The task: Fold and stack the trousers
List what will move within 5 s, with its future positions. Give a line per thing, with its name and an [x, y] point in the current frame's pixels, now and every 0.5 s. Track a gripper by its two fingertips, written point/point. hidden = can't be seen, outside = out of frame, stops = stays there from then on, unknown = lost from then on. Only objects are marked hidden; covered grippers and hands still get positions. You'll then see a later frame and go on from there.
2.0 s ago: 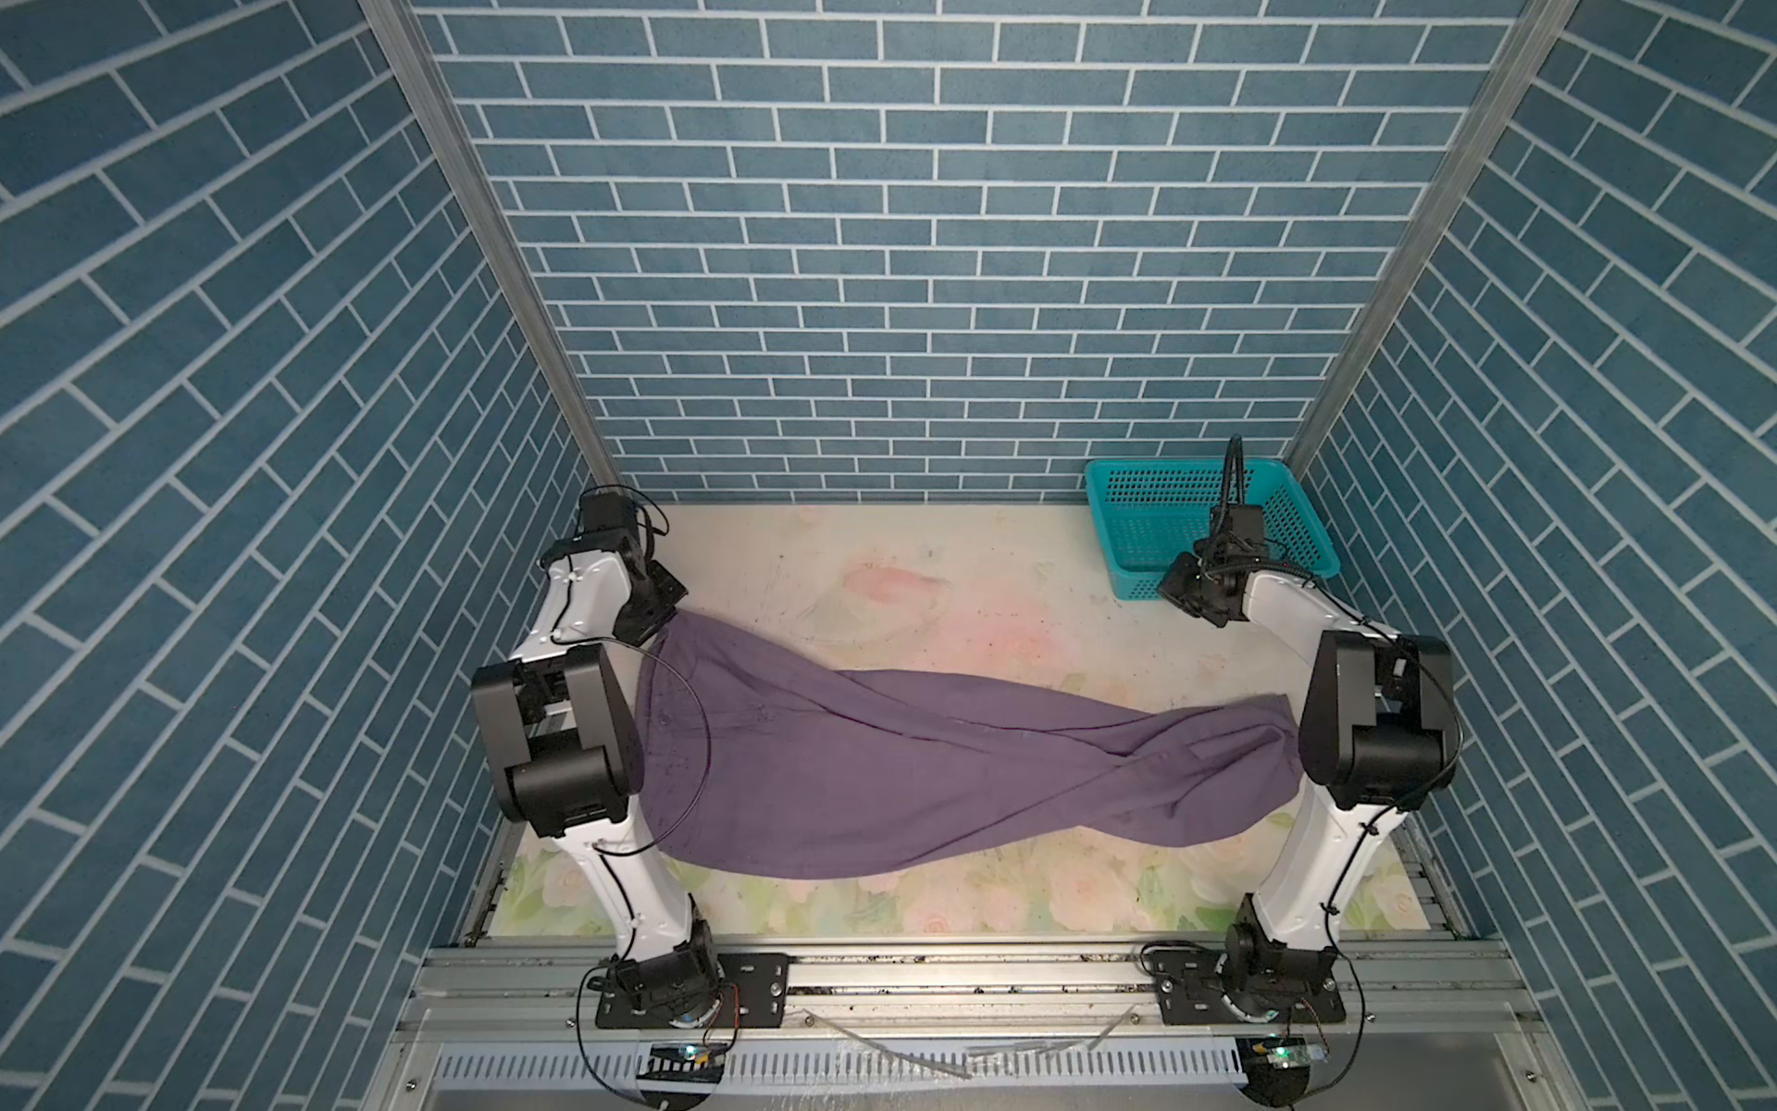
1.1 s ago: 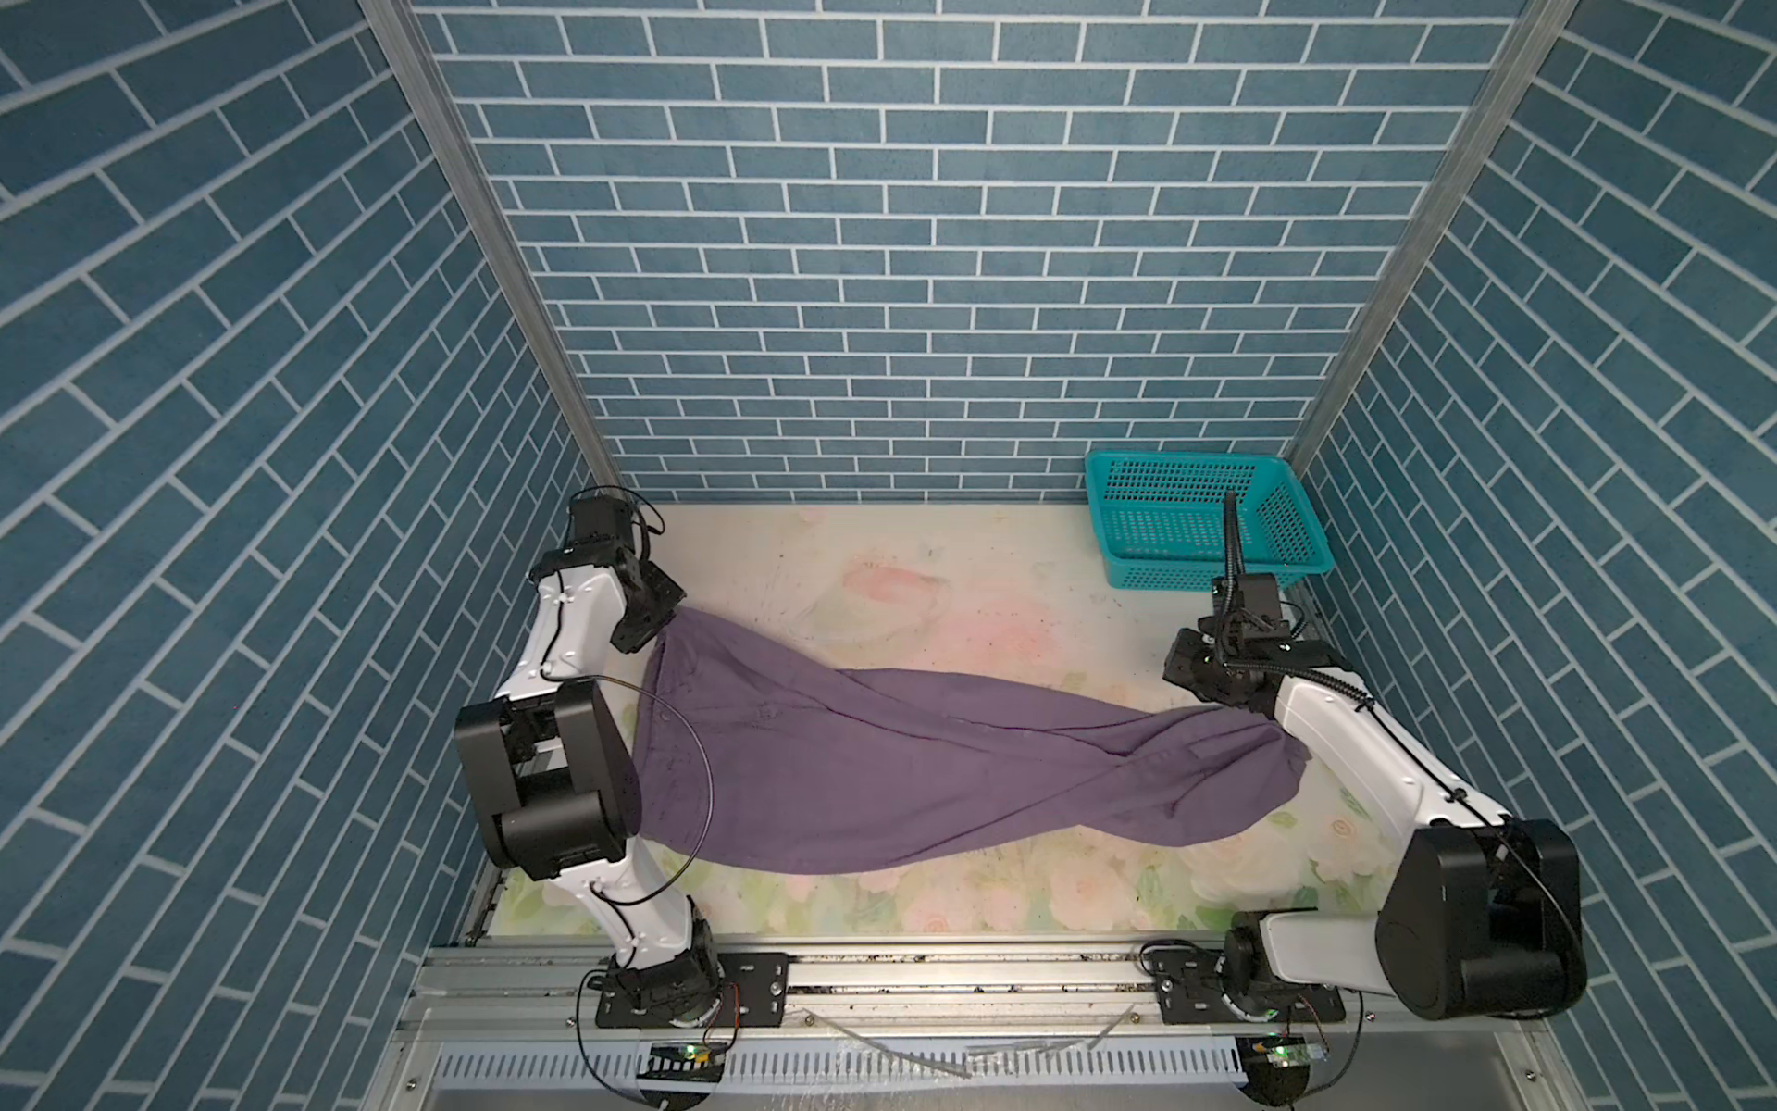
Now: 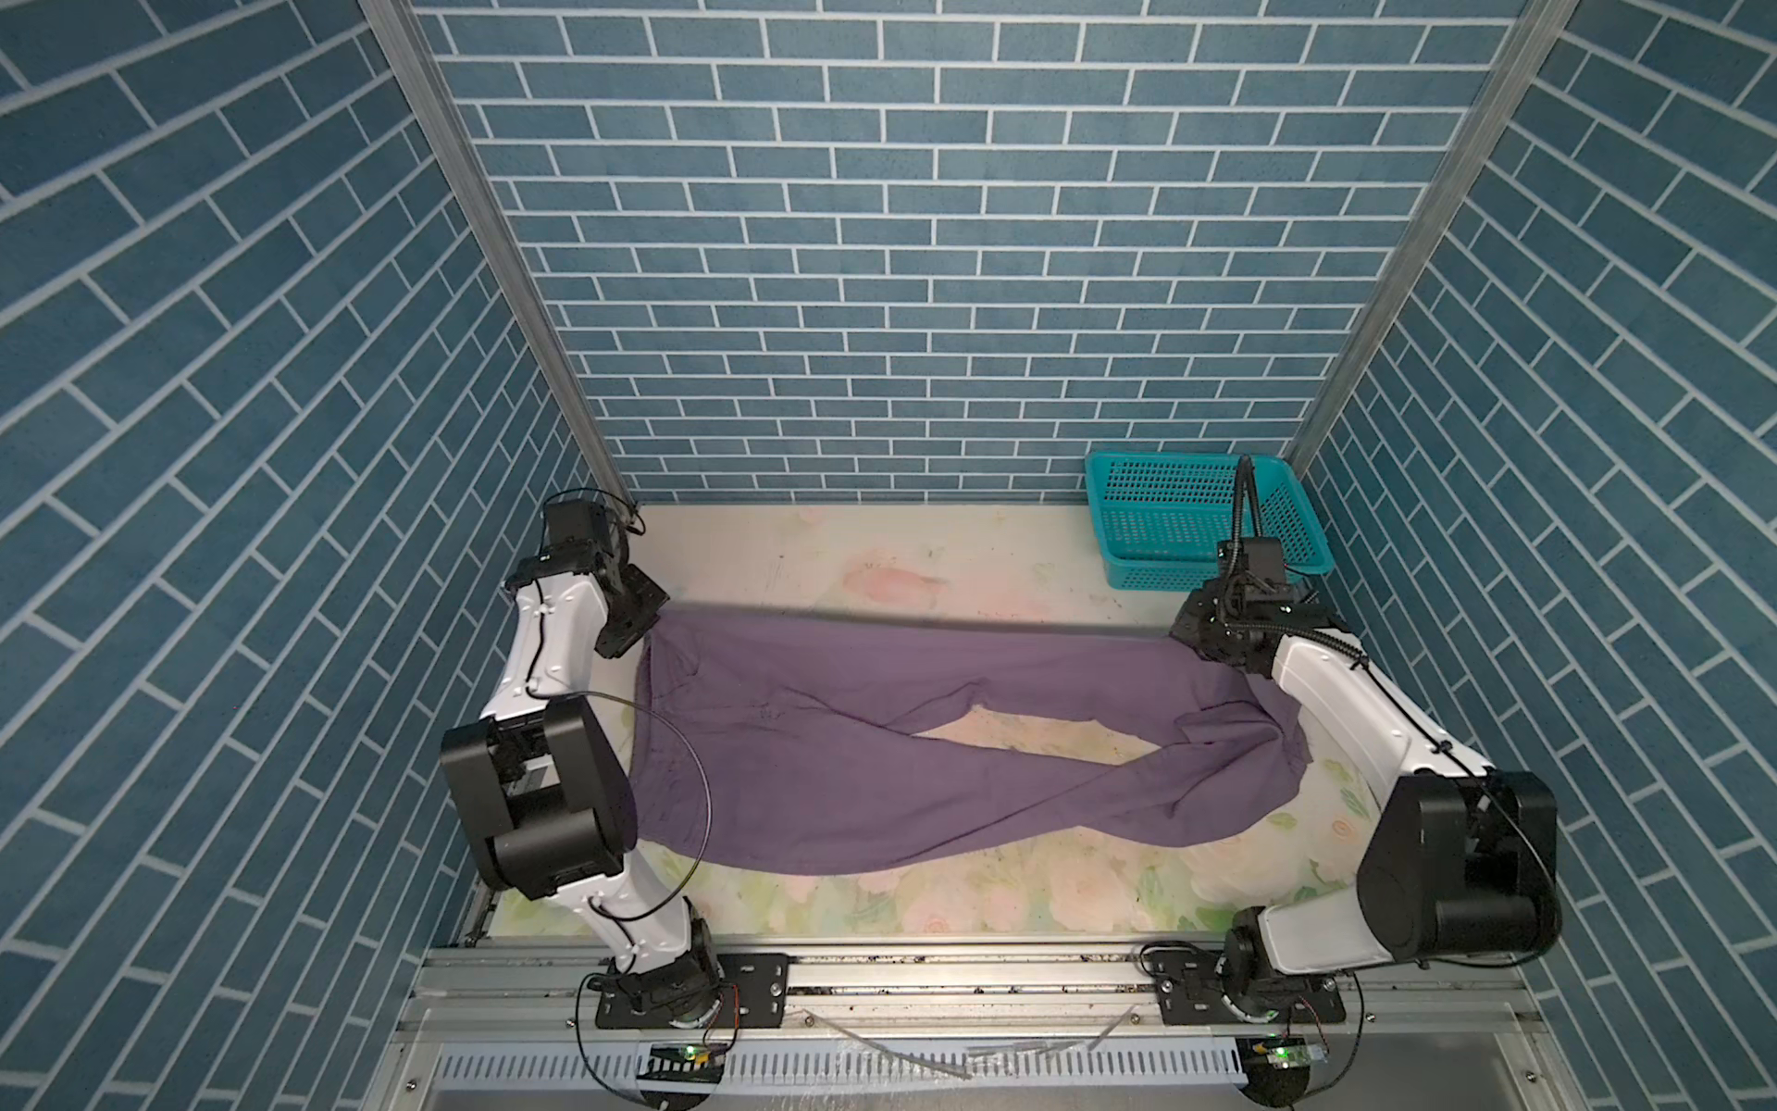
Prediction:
left gripper: [653, 617]/[661, 608] [677, 603]/[686, 594] [673, 660]/[707, 630] [688, 741]/[724, 710] [668, 749]/[690, 728] [647, 749]/[658, 733] [669, 727]/[692, 695] [711, 703]/[742, 678] stops
right gripper: [1180, 636]/[1188, 644] [1152, 617]/[1163, 625] [1164, 660]/[1184, 675] [1180, 724]/[1213, 748] [1197, 719]/[1219, 736] [1208, 707]/[1223, 720] [1194, 699]/[1227, 725] [1227, 696]/[1257, 727] [1227, 686]/[1254, 716] [1238, 655]/[1249, 669] [1273, 625]/[1295, 656]

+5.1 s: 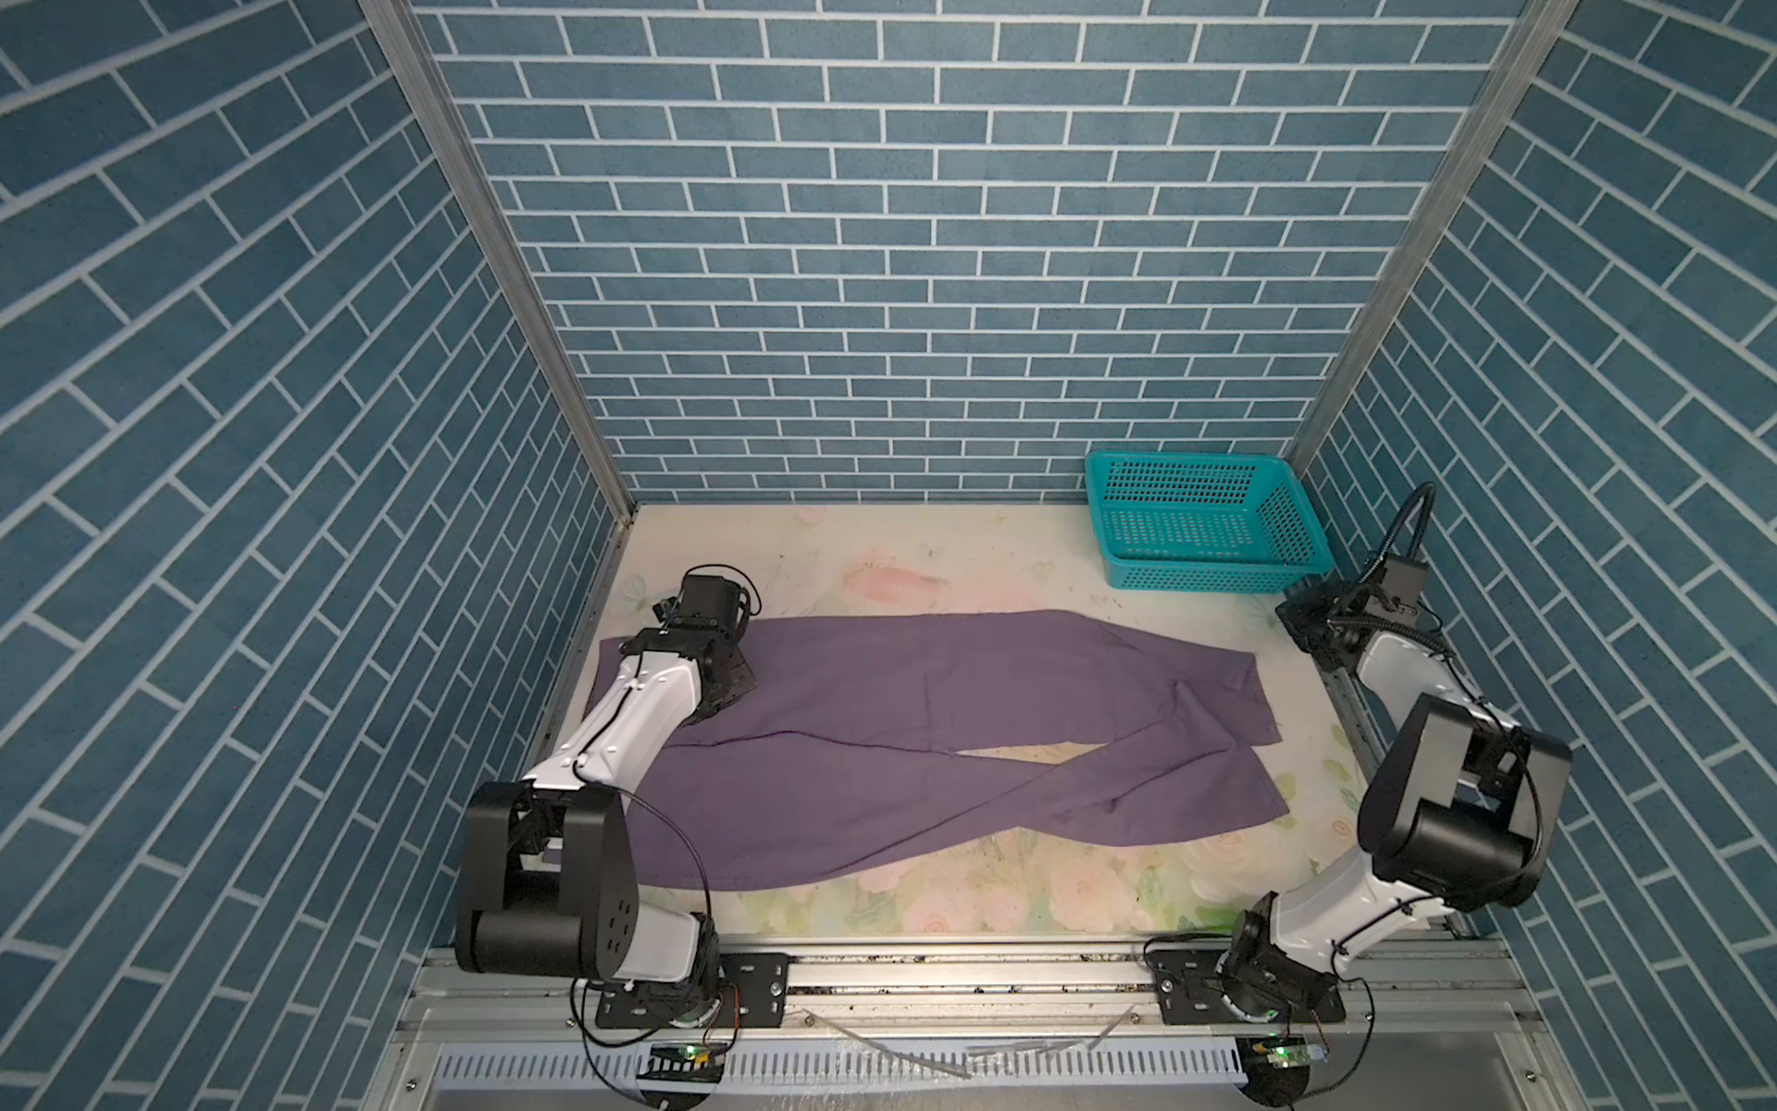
left gripper: [711, 711]/[744, 686] [708, 711]/[742, 686] [708, 711]/[741, 686] [708, 711]/[741, 686] [691, 742]/[727, 715] [684, 795]/[716, 767] [692, 783]/[705, 769] stops
right gripper: [1283, 617]/[1308, 653] [1234, 695]/[1264, 732] [1237, 662]/[1251, 679] [1253, 605]/[1281, 633] [1197, 689]/[1233, 719] [1218, 723]/[1233, 738] [1262, 643]/[1271, 654] [1261, 671]/[1284, 700] [1225, 636]/[1250, 666] [1209, 620]/[1226, 639] [1219, 600]/[1231, 612]

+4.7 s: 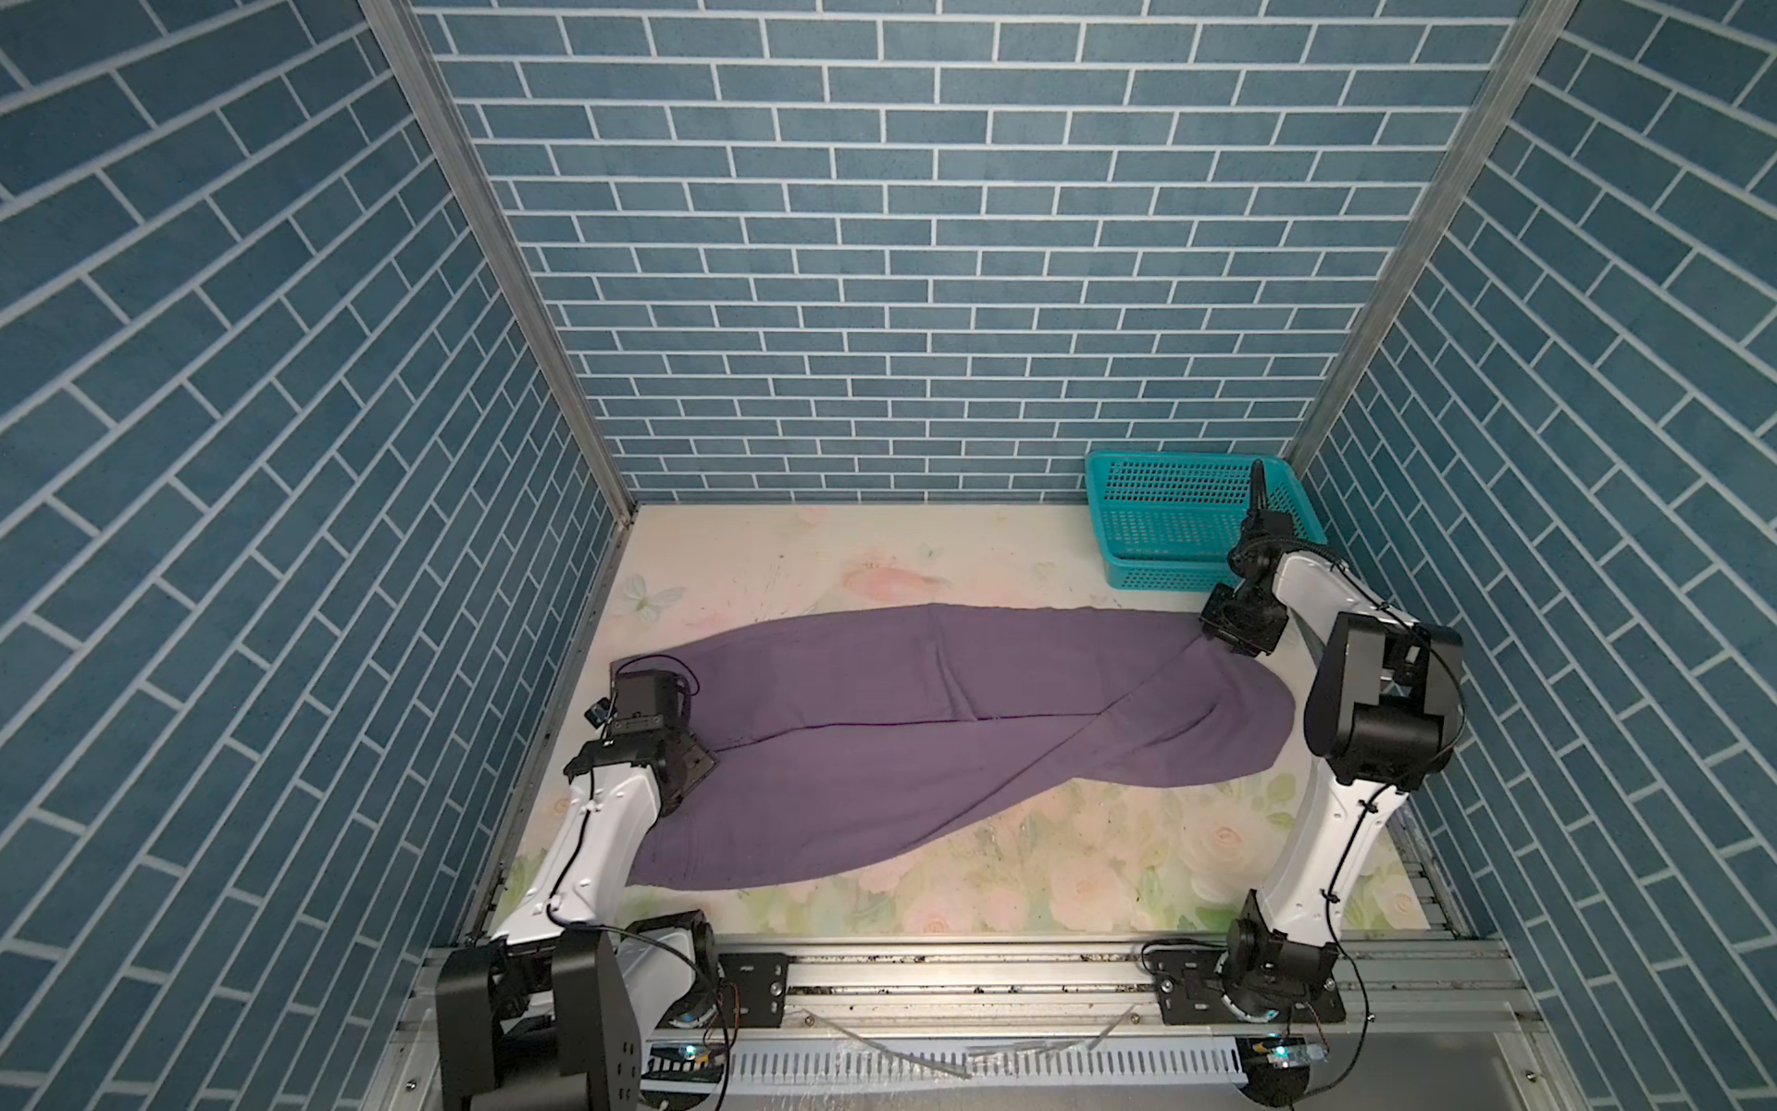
purple trousers: [911, 728] [911, 725] [914, 730] [924, 733] [925, 733] [925, 733] [950, 739] stops
left gripper: [691, 783]/[700, 772] [691, 783]/[700, 772] [675, 797]/[702, 767] [675, 821]/[708, 785] [711, 872]/[764, 828] [721, 870]/[753, 841] [675, 822]/[683, 811] [661, 825]/[666, 814] [661, 822]/[666, 811] [644, 818]/[661, 782] [627, 814]/[655, 753]
right gripper: [1208, 622]/[1222, 636] [1225, 589]/[1236, 600] [1280, 739]/[1288, 750] [1270, 752]/[1293, 789] [1255, 719]/[1285, 758] [1263, 706]/[1291, 748] [1258, 705]/[1285, 744] [1177, 736]/[1205, 758] [1219, 728]/[1230, 739] [1247, 739]/[1261, 755] [1274, 750]/[1291, 772]

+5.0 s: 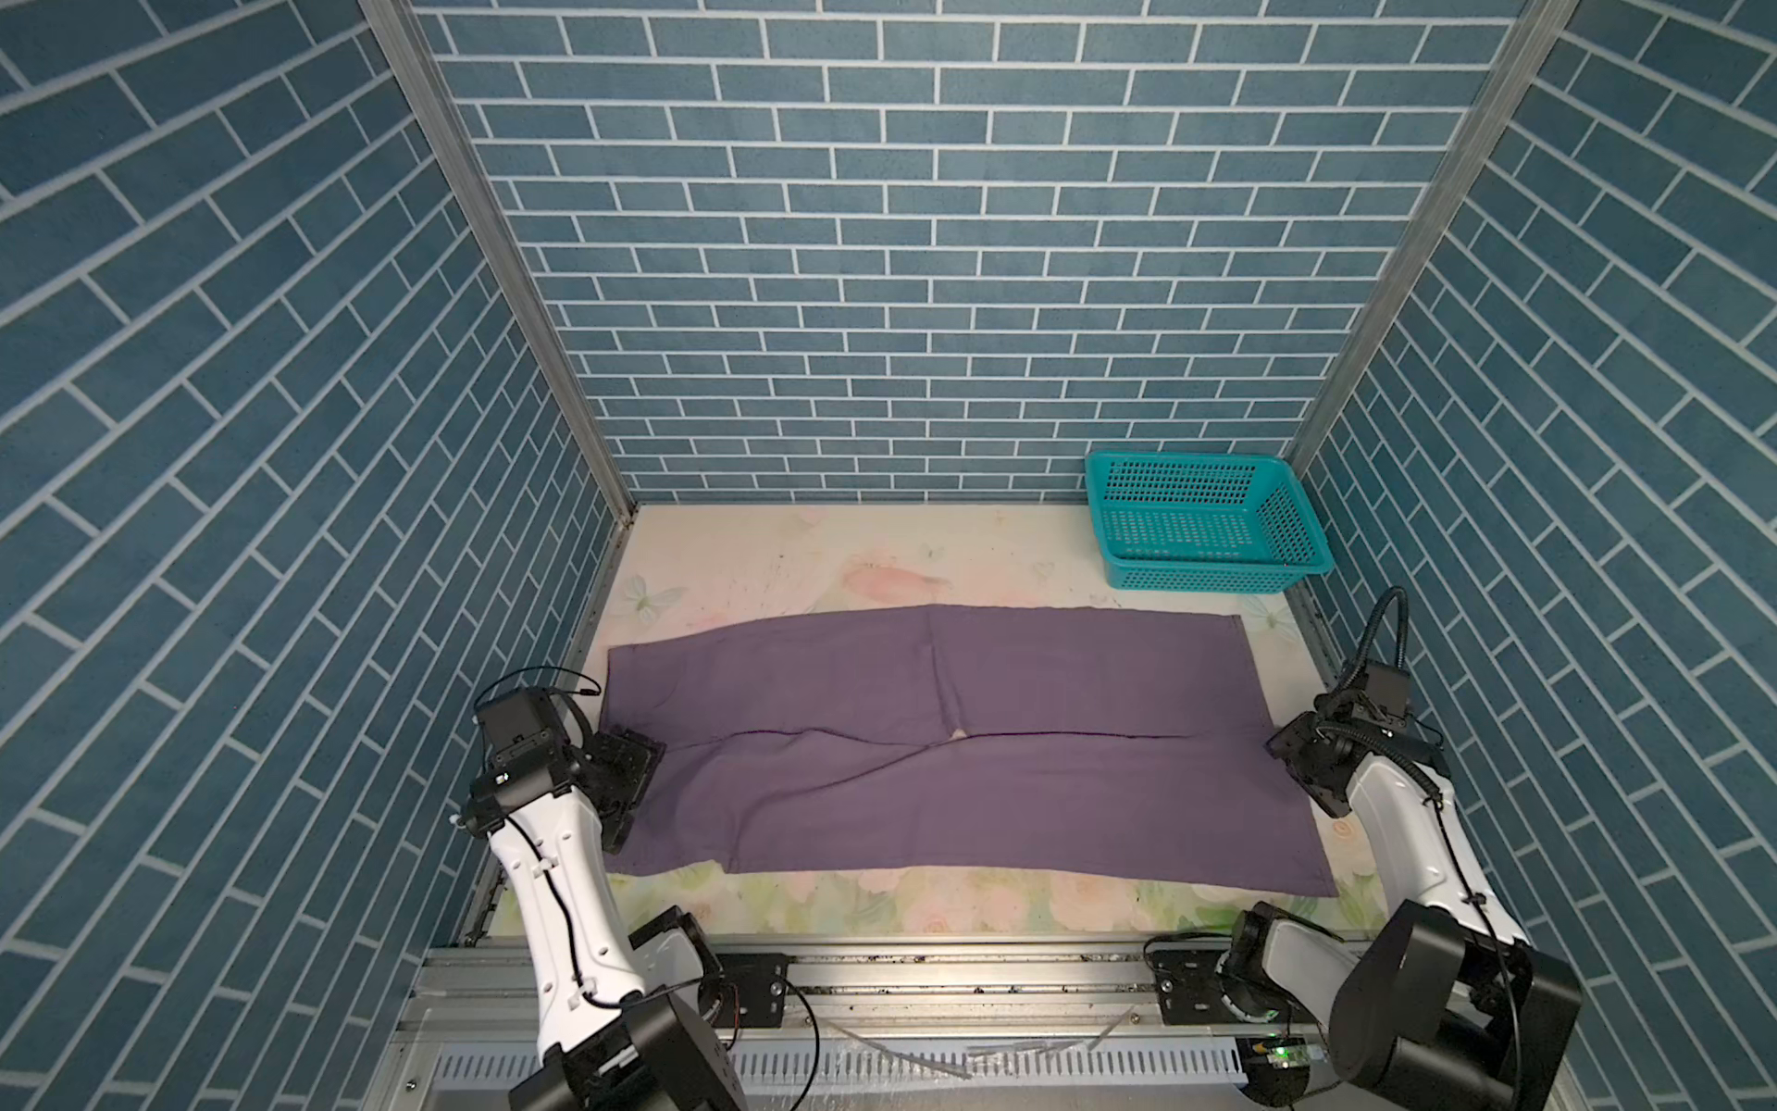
left gripper: [627, 814]/[655, 753] [677, 703]/[713, 661] [708, 642]/[750, 614] [714, 639]/[752, 611] [719, 589]/[755, 564] [725, 628]/[755, 610] [738, 614]/[750, 607] [720, 590]/[731, 585] [674, 653]/[703, 625] [639, 725]/[675, 687] [632, 764]/[669, 719]
right gripper: [1274, 750]/[1291, 772] [1265, 758]/[1293, 796] [1258, 764]/[1294, 808] [1261, 767]/[1297, 811] [1261, 769]/[1297, 811] [1258, 769]/[1297, 811] [1263, 767]/[1299, 808] [1268, 764]/[1302, 806] [1262, 804]/[1296, 854] [1267, 816]/[1298, 871] [1275, 818]/[1304, 875]

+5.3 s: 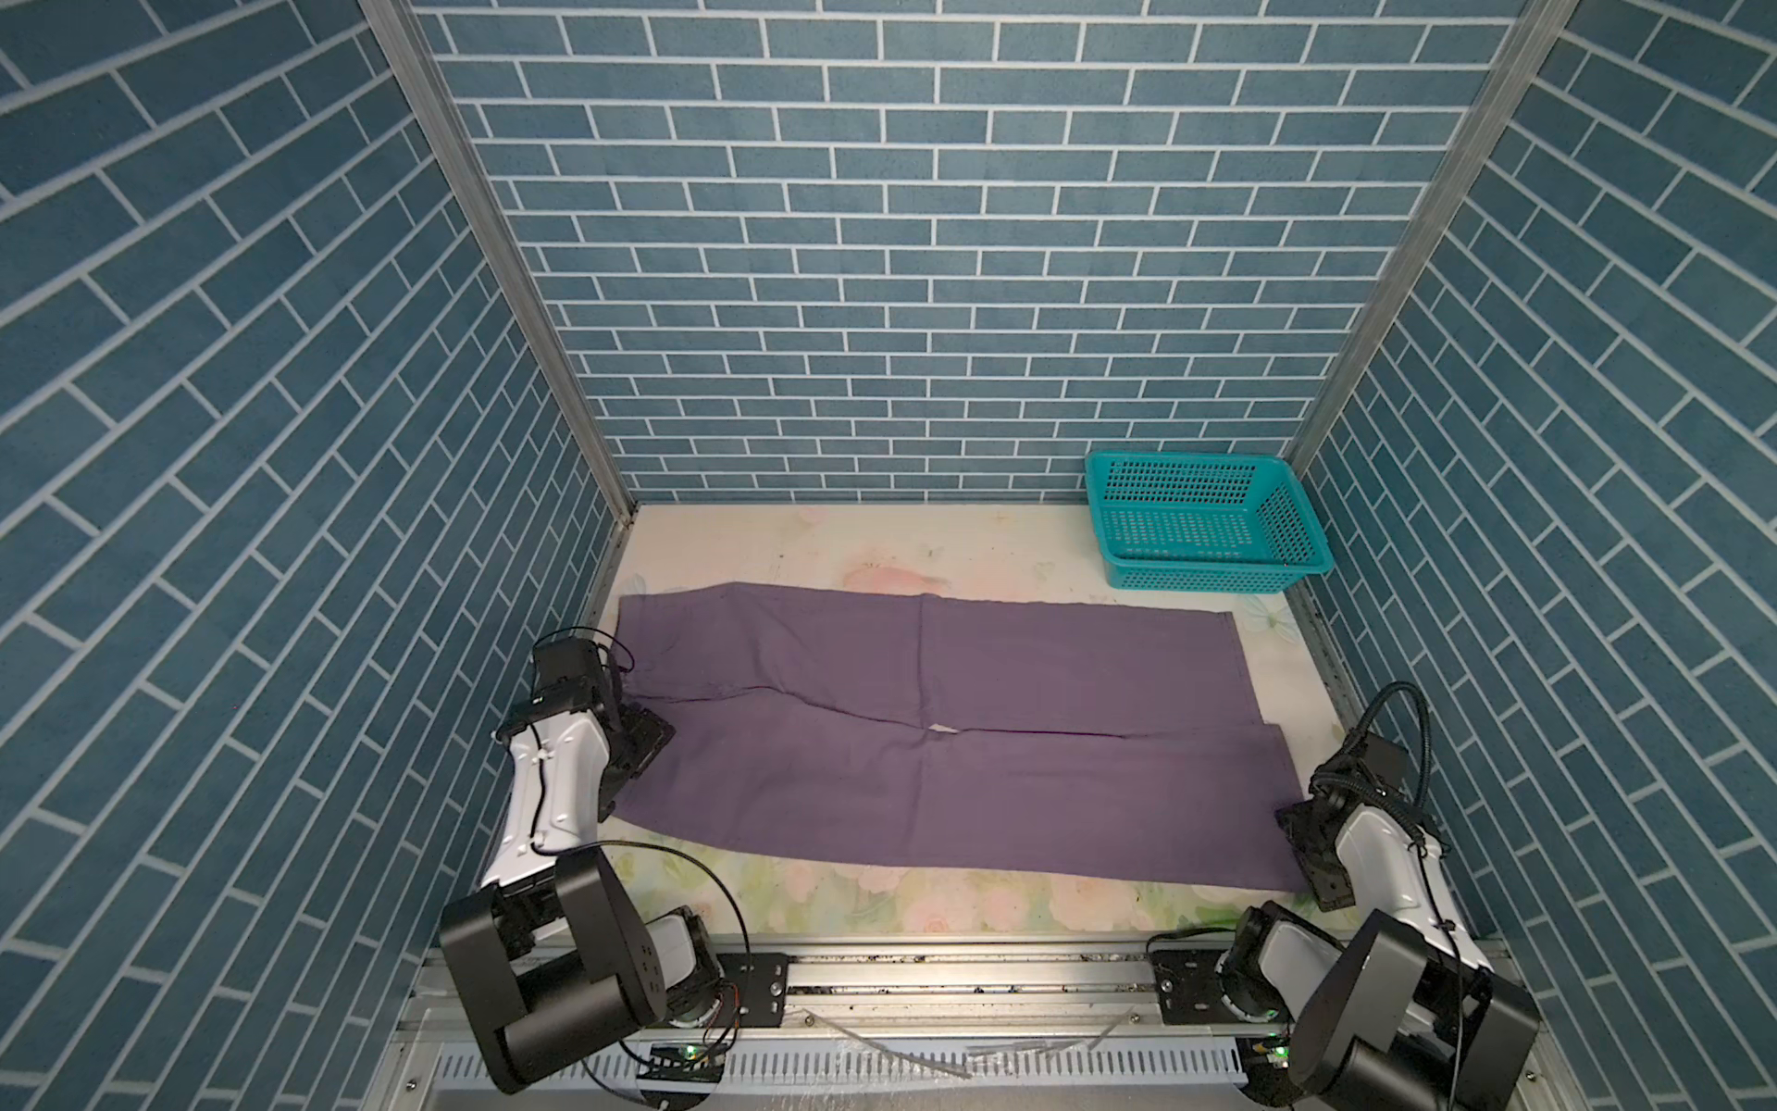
purple trousers: [944, 733] [944, 733] [944, 733] [944, 730] [946, 723] [953, 713] [955, 707] [947, 702] [941, 699] stops
left gripper: [630, 783]/[669, 733] [627, 792]/[666, 742] [623, 788]/[639, 768] [616, 775]/[625, 763] [601, 760]/[608, 749] [579, 745]/[585, 734] [569, 733]/[575, 722] [572, 716]/[578, 705] [578, 703]/[583, 692] [584, 693]/[589, 682] [600, 675]/[606, 664]
right gripper: [1280, 819]/[1308, 878] [1294, 833]/[1302, 853] [1298, 831]/[1307, 848] [1315, 821]/[1322, 836] [1339, 797]/[1344, 810] [1362, 759]/[1365, 770] [1367, 722]/[1370, 733] [1353, 690]/[1355, 702] [1349, 667]/[1352, 678] [1349, 652]/[1352, 663] [1331, 647]/[1334, 658]

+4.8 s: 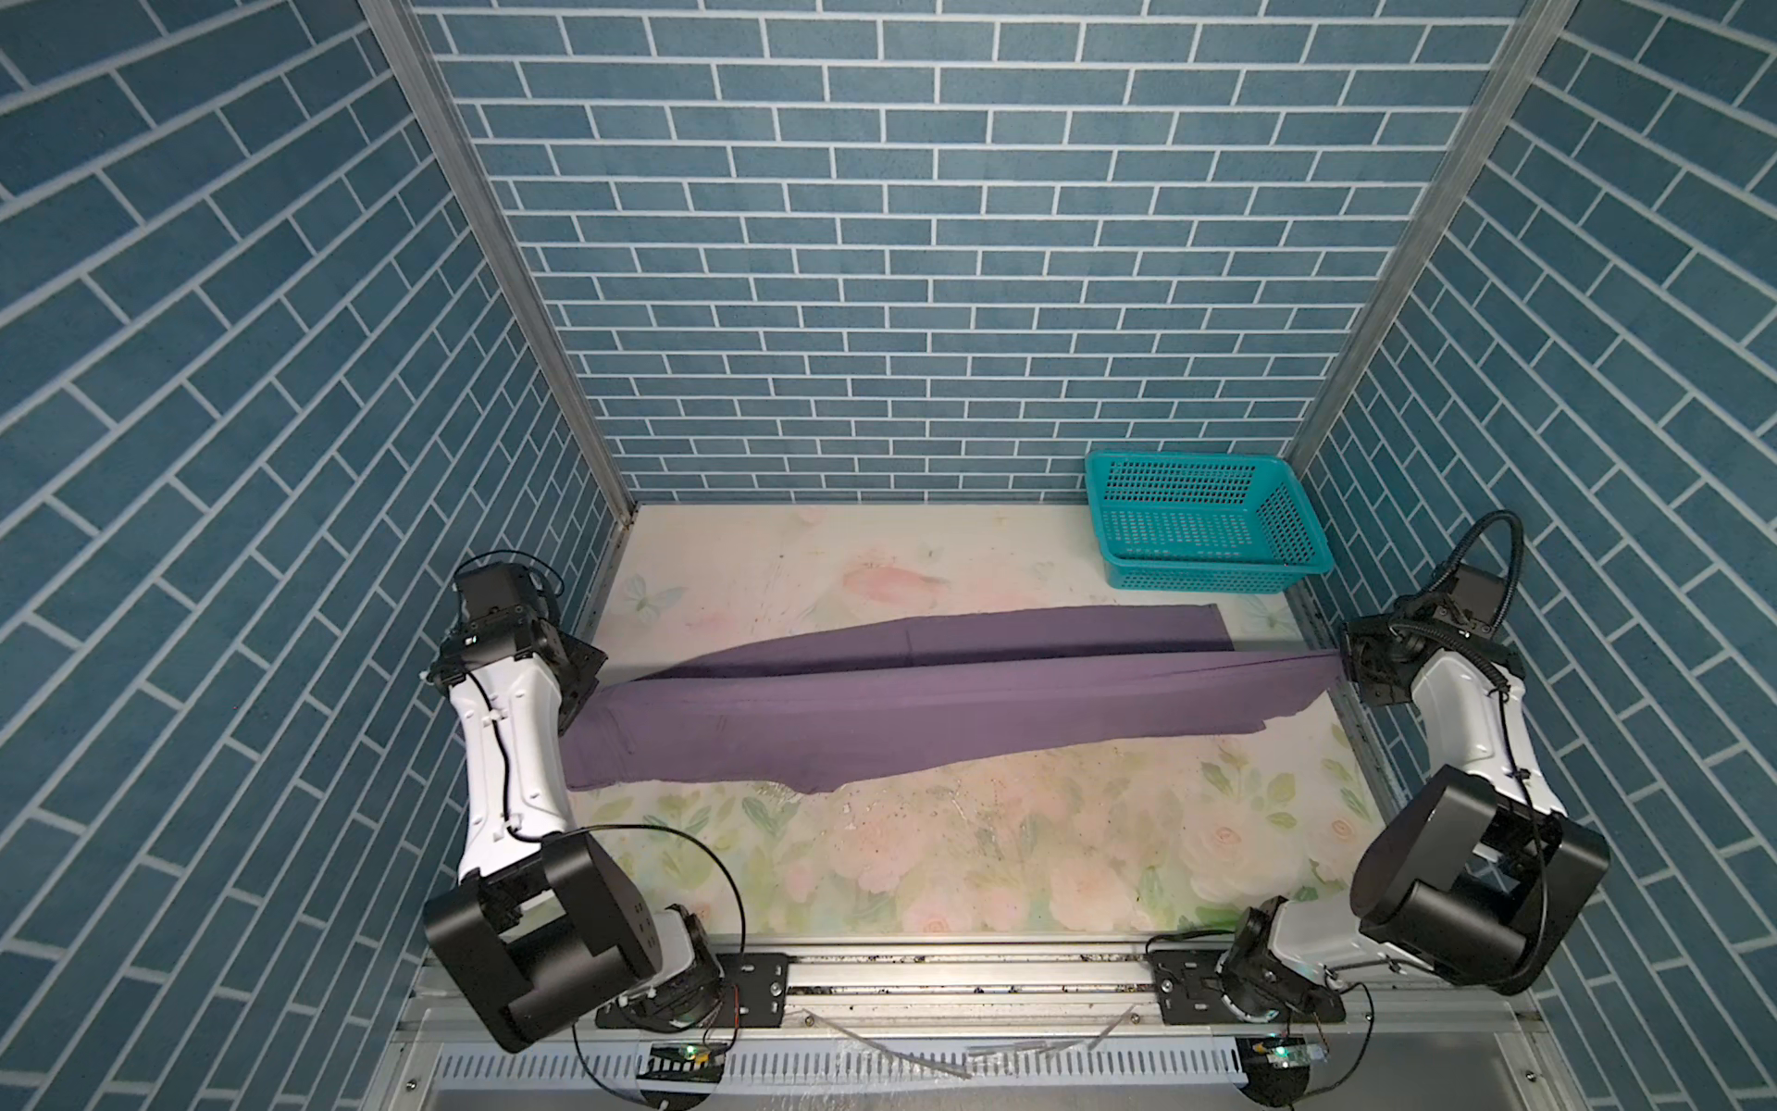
left gripper: [589, 686]/[594, 675] [616, 658]/[625, 647] [636, 653]/[644, 642] [650, 652]/[667, 633] [664, 650]/[692, 622] [689, 700]/[727, 668] [697, 707]/[733, 679] [691, 656]/[713, 640] [686, 634]/[702, 624] stops
right gripper: [1341, 650]/[1344, 661] [1316, 642]/[1319, 653] [1282, 624]/[1287, 636] [1283, 615]/[1291, 631] [1290, 607]/[1300, 628] [1241, 646]/[1267, 674] [1221, 663]/[1249, 690] [1245, 646]/[1263, 665] [1261, 629]/[1274, 645] [1270, 614]/[1282, 627] [1279, 598]/[1291, 610]

